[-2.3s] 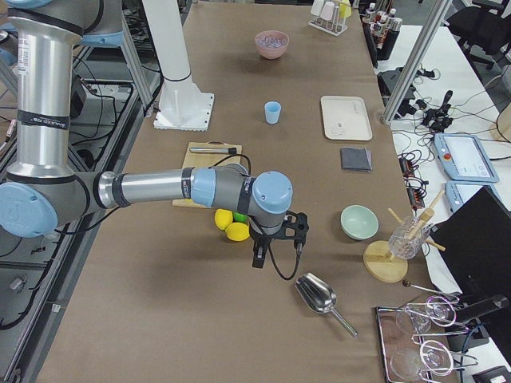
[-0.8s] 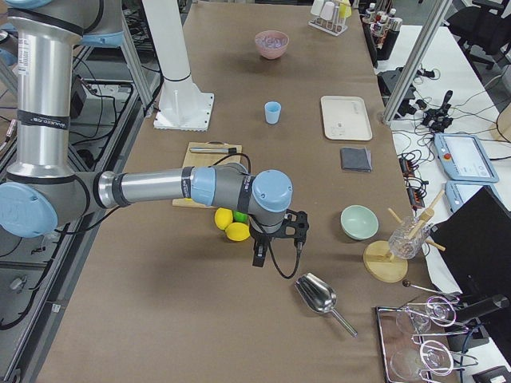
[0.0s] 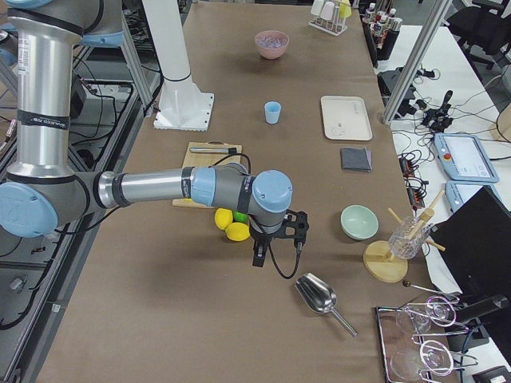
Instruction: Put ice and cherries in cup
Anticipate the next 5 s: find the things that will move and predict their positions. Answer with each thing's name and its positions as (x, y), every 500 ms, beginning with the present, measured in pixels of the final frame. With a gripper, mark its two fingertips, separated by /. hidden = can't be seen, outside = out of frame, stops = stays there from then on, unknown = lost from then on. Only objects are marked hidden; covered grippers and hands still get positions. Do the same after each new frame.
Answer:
robot's left gripper: outside outside outside outside outside outside outside outside outside/(291, 3) (297, 1)/(291, 9) (292, 14)/(285, 21)

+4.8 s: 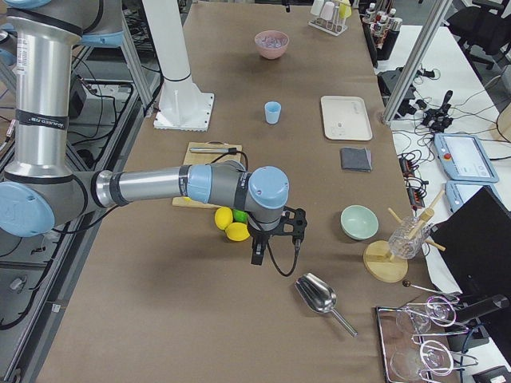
robot's left gripper: (295, 8)/(288, 15) (287, 24)/(280, 31) (284, 32)/(276, 39) (282, 36)/(274, 43) (280, 40)/(273, 47) (280, 41)/(273, 49) (279, 43)/(272, 51) (279, 44)/(272, 52) (279, 45)/(272, 52) (277, 48)/(274, 51) (276, 48)/(276, 48)

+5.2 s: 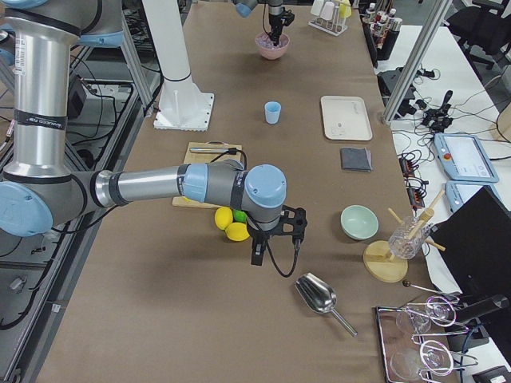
clear ice cube: (271, 44) (271, 45) (271, 45) (270, 45) (269, 45) (270, 44) (272, 43) (275, 40) (282, 32) (286, 45) (278, 68)
robot's left gripper: (276, 47)/(275, 48) (279, 42)/(272, 49) (277, 43)/(271, 50) (276, 45)/(269, 52) (275, 47)/(270, 53) (273, 50)/(271, 52) (274, 49)/(272, 51) (276, 38)/(274, 40) (282, 31)/(280, 33) (292, 43)/(290, 45) (279, 72)/(277, 73)

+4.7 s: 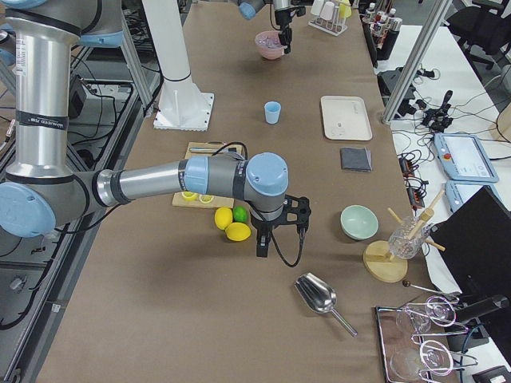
clear ice cube: (287, 53) (272, 77) (271, 88) (271, 97) (271, 103) hidden hidden hidden hidden hidden hidden
robot's left gripper: (289, 54)/(287, 55) (274, 80)/(273, 81) (275, 97)/(273, 99) (275, 104)/(273, 105) (275, 101)/(270, 105) (279, 77)/(274, 83) (283, 46)/(277, 54) (279, 42)/(272, 50) (276, 37)/(268, 44) (280, 19)/(275, 26) (278, 11)/(279, 18)
robot's right gripper: (267, 222)/(264, 251) (267, 222)/(264, 251) (267, 222)/(264, 251) (267, 222)/(264, 251) (268, 221)/(265, 250) (271, 219)/(269, 248) (274, 217)/(272, 246) (274, 215)/(272, 244) (274, 212)/(272, 241) stops

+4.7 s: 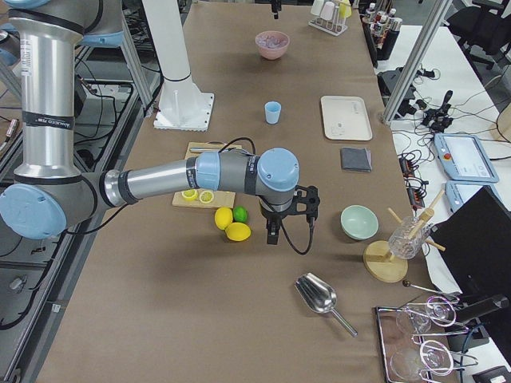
robot's left gripper: (279, 14)/(276, 22) (278, 12)/(280, 18) (277, 18)/(279, 23) (273, 27)/(272, 32) (270, 33)/(268, 38) (270, 32)/(273, 37) (266, 38)/(270, 44) (263, 39)/(267, 46) stops
robot's right gripper: (274, 209)/(273, 238) (274, 211)/(272, 240) (274, 209)/(272, 238) (283, 202)/(281, 231) stops

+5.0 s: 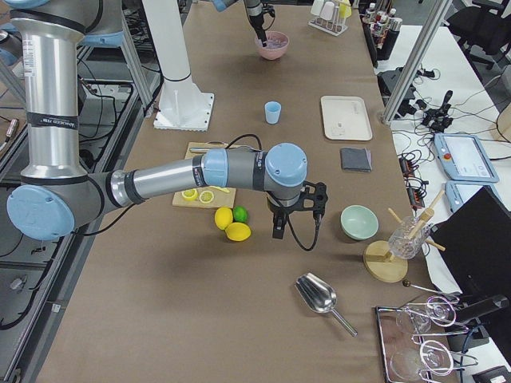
robot's right gripper: (282, 203)/(279, 232) (282, 203)/(279, 231) (282, 202)/(279, 230) (278, 201)/(275, 230) (275, 201)/(272, 229) (275, 200)/(271, 229) (274, 200)/(270, 229) (272, 202)/(268, 230) stops

